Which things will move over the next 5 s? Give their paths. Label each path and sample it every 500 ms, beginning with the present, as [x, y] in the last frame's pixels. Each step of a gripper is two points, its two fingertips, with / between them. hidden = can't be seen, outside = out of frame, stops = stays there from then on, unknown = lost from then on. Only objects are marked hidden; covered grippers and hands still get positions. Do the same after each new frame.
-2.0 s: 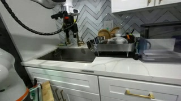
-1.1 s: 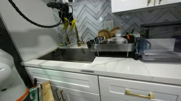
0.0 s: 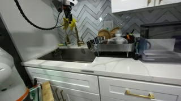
yellow rubber glove: [66, 24] [66, 24] [66, 24] [66, 24] [66, 24] [66, 24] [66, 24] [66, 24] [66, 23] [66, 21] [64, 20]
gripper: [70, 24]/[67, 19] [70, 24]/[67, 19] [67, 23]/[66, 17] [67, 23]/[69, 17] [69, 23]/[71, 18] [70, 24]/[72, 19] [70, 24]/[72, 20] [71, 22]/[71, 21] [72, 18]/[72, 18] [71, 14]/[71, 14] [68, 11]/[68, 11]

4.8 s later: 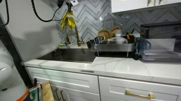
yellow rubber glove: [65, 20] [63, 19] [61, 19] [59, 20] [60, 23] [66, 26] [72, 29] [75, 32] [77, 32] [79, 31] [81, 28]
gripper: [70, 12]/[70, 12] [66, 10]/[66, 10] [62, 10]/[62, 10] [61, 10]/[61, 10] [60, 12]/[60, 12] [69, 17]/[69, 17] [70, 18]/[70, 18] [75, 22]/[75, 22] [78, 24]/[78, 24] [80, 22]/[80, 22] [82, 19]/[82, 19]

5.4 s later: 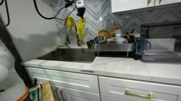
yellow rubber glove: [81, 28] [82, 26] [80, 26] [79, 27] [76, 27] [72, 28] [72, 29] [72, 32] [72, 34] stops
gripper: [83, 19]/[83, 19] [84, 18]/[84, 18] [81, 17]/[82, 16] [82, 18]/[82, 18] [75, 19]/[75, 19] [72, 20]/[72, 20] [73, 21]/[73, 21] [73, 24]/[73, 24] [72, 26]/[72, 26] stops

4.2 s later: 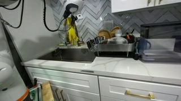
gripper: [72, 27]/[72, 26] [71, 27]/[71, 27] [71, 27]/[71, 27] [71, 27]/[71, 27] [70, 26]/[70, 26] [69, 28]/[69, 28] [68, 31]/[68, 31] [68, 31]/[68, 31] [68, 31]/[68, 31] [67, 32]/[67, 31] [66, 31]/[66, 31]

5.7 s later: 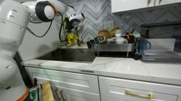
gripper: [66, 33]/[65, 30] [67, 33]/[66, 28] [68, 32]/[67, 28] [69, 31]/[69, 28] [69, 31]/[70, 26] [68, 30]/[69, 26] [68, 30]/[70, 26] [71, 31]/[74, 28] [71, 30]/[75, 27] [72, 30]/[75, 26] [73, 28]/[75, 24]

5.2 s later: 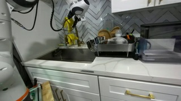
gripper: [73, 28]/[75, 23] [73, 27]/[74, 22] [72, 27]/[73, 21] [72, 25]/[72, 22] [73, 22]/[73, 22] [75, 21]/[75, 21] [74, 25]/[76, 21] [70, 25]/[73, 20] [68, 24]/[72, 20] [68, 23]/[70, 22] [71, 22]/[71, 22]

